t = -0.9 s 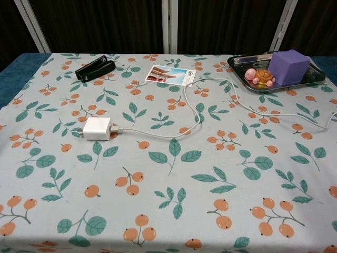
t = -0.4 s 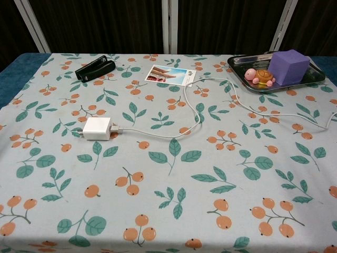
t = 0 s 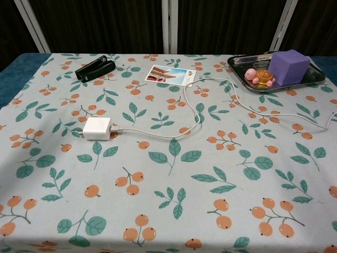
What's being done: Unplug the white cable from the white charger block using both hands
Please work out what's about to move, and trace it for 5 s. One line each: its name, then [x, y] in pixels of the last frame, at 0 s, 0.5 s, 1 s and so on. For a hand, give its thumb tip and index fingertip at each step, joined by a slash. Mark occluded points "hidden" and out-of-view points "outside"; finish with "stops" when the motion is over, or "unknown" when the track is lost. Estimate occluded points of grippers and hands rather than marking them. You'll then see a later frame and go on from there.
white charger block: [97, 129] [98, 129] [98, 127] [98, 127] [104, 123] [122, 112] [140, 92] [151, 87] [157, 85] [160, 84] [162, 84]
white USB cable: [214, 111] [214, 111] [213, 112] [213, 112] [216, 110] [223, 104] [230, 99] [233, 98] [235, 97] stops
left robot hand: outside [103, 137]/[136, 88] [94, 135]/[122, 90] [91, 137]/[111, 108] [99, 133]/[113, 110] [120, 124]/[128, 100] [139, 105]/[145, 80] [151, 100]/[155, 74] [157, 99]/[160, 72] [160, 98]/[164, 71] [162, 98]/[165, 70]
right robot hand: outside outside outside outside outside outside [250, 85]/[231, 47] [215, 80]/[208, 59] [197, 83]/[193, 70] [188, 86]/[185, 76] [185, 84]/[183, 77]

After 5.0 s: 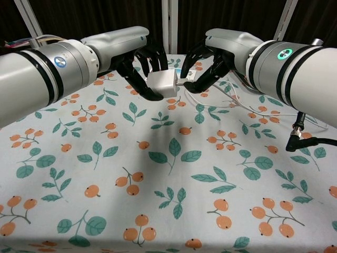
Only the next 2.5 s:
white charger block: [162, 84] [161, 82] [149, 80] [133, 99] [123, 111] [124, 113]
white USB cable: [236, 97] [236, 97] [239, 98] [238, 109] [238, 115] [238, 115]
left robot hand: [162, 98]/[165, 70] [162, 95]/[165, 67] [149, 93]/[153, 66] [131, 110]/[137, 87] [97, 104]/[105, 73] [63, 79]/[70, 35]
right robot hand: [185, 84]/[183, 77] [185, 83]/[183, 75] [199, 80]/[196, 72] [215, 110]/[206, 75] [254, 106]/[243, 49] [300, 72]/[290, 9]

